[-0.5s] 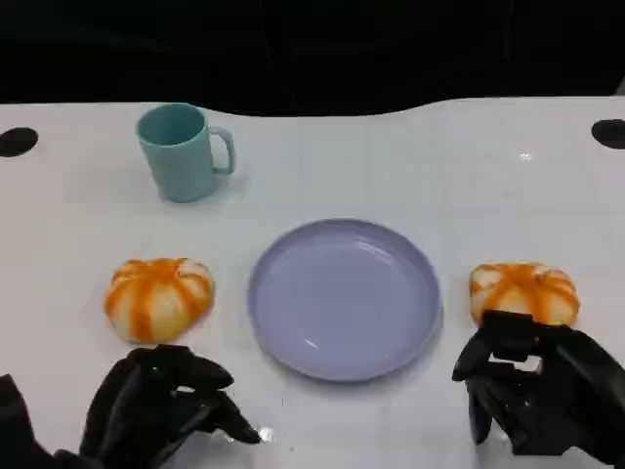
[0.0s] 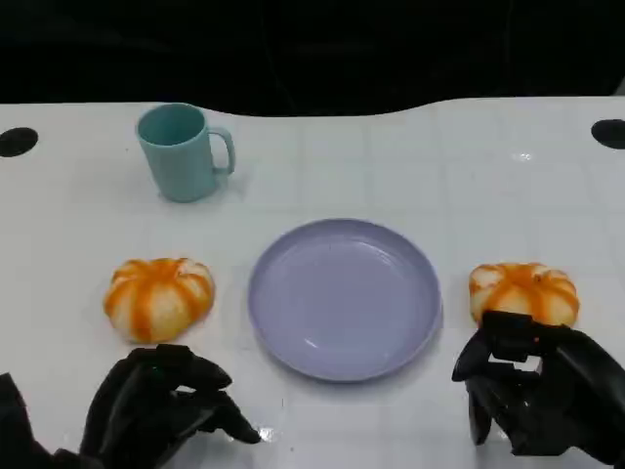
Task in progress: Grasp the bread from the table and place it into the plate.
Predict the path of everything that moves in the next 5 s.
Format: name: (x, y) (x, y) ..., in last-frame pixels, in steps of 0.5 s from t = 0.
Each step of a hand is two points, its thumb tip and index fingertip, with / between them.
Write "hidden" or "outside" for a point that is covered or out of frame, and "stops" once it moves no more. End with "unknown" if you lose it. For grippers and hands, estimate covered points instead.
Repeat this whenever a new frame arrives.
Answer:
orange-striped bread roll: (523, 305) (523, 305) (523, 305) (523, 305) (523, 305) (523, 305) (523, 305) (523, 305) (519, 296) (513, 293) (522, 285)
right black robot hand: (471, 383)/(455, 378) (470, 373)/(448, 352) (469, 363)/(440, 325) (486, 360)/(451, 281) (517, 358)/(474, 250) (528, 367)/(471, 257) (532, 360)/(462, 261) (547, 364)/(475, 281) (535, 347)/(469, 269) (516, 335)/(469, 275) (520, 330)/(481, 277)

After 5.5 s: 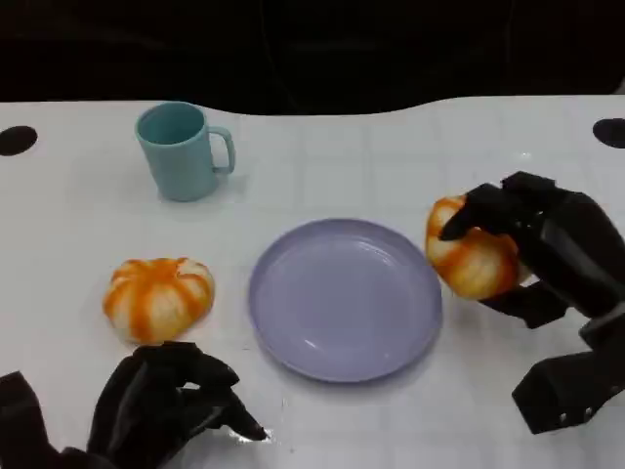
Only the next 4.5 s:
orange-striped bread roll: (481, 247) (398, 266) (372, 280) (346, 295) (320, 310) stops
right black robot hand: (477, 298)/(441, 236) (402, 318)/(359, 257) (389, 318)/(343, 249) (375, 318)/(327, 241) (361, 319)/(311, 233) (390, 326)/(353, 253) (430, 346)/(405, 321) (476, 392)/(456, 379) (489, 407)/(472, 398) (482, 405)/(468, 395)

